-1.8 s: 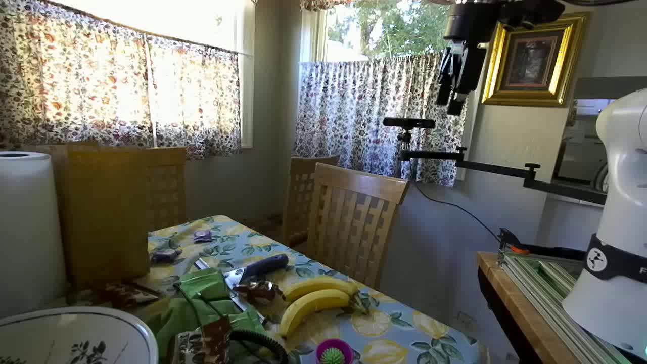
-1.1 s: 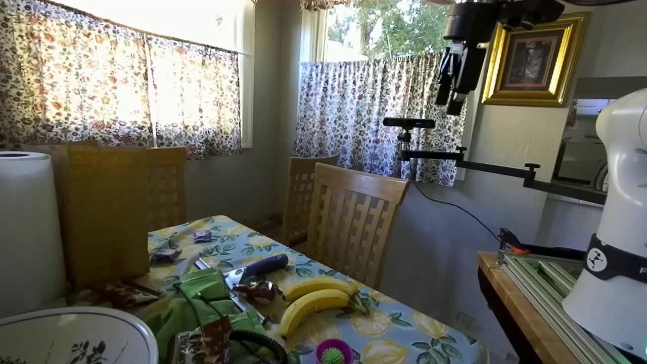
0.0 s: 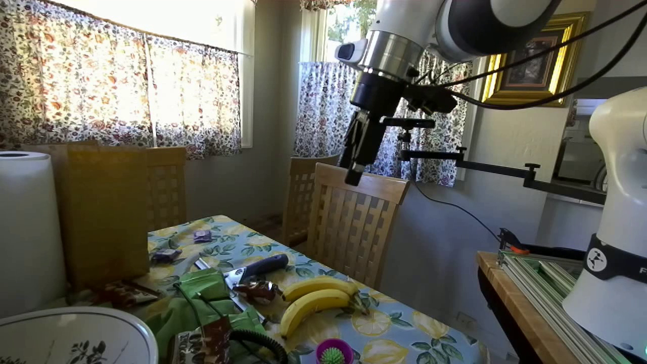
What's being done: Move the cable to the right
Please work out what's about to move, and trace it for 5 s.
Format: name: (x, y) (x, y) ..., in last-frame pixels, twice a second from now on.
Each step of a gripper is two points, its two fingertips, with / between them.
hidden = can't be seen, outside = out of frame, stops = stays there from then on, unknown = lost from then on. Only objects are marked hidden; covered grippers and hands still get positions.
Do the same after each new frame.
gripper: (344, 167)/(350, 183) (315, 187)/(320, 202) (310, 199)/(323, 214) (310, 211)/(324, 229) (309, 245)/(318, 269) (289, 269)/(292, 297) (283, 280)/(285, 311) (281, 291)/(288, 326) (286, 292)/(292, 326) (275, 305)/(278, 343) (272, 314)/(266, 355)

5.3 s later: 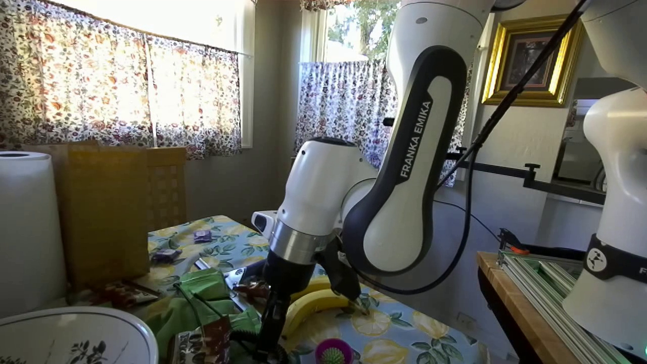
black coiled cable: (234, 331) (233, 329) (231, 326) (213, 286) (217, 243) (227, 219) (233, 216) (227, 226) (221, 237) (216, 247) (213, 254)
gripper: (268, 321)/(261, 357) (262, 335)/(259, 347) (259, 328)/(256, 336) (243, 268)/(239, 274) (240, 214)/(236, 217) (253, 185)/(249, 188) (267, 181)/(262, 183) (253, 198)/(249, 201) (251, 206)/(247, 209) (247, 226)/(244, 230) (246, 245)/(242, 249)

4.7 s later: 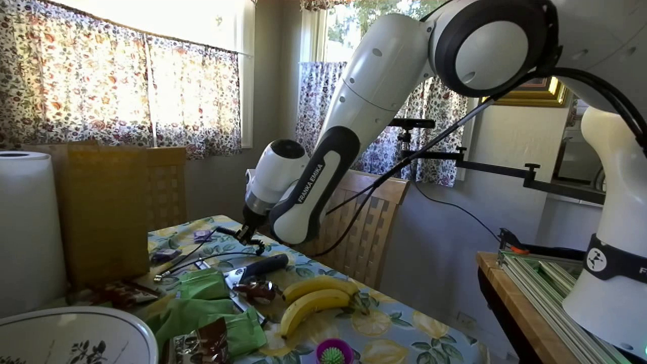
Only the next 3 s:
gripper: (246, 238)/(243, 242) (245, 247)/(241, 250) (243, 245)/(239, 248) (240, 234)/(225, 241) (216, 198)/(188, 198) (206, 188)/(172, 180) (259, 192)/(227, 188)

